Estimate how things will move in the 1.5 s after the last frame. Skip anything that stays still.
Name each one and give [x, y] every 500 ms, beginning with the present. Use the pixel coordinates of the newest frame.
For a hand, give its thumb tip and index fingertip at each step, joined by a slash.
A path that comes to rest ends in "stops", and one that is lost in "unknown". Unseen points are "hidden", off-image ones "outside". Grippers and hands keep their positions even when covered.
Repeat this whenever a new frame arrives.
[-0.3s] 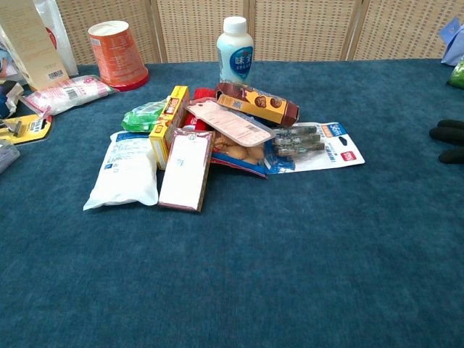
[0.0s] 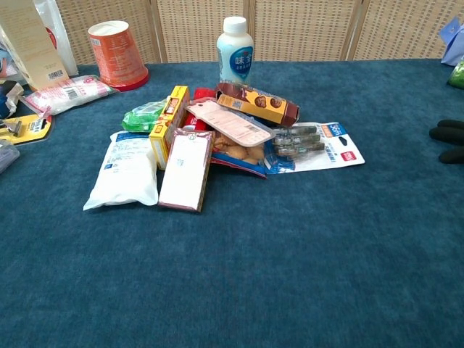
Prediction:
white pouch with blue print: [125, 170] [125, 170] [125, 170] [128, 159]
left robot hand: outside [64, 138]/[91, 65] [113, 140]/[138, 75] [134, 140]/[148, 101]

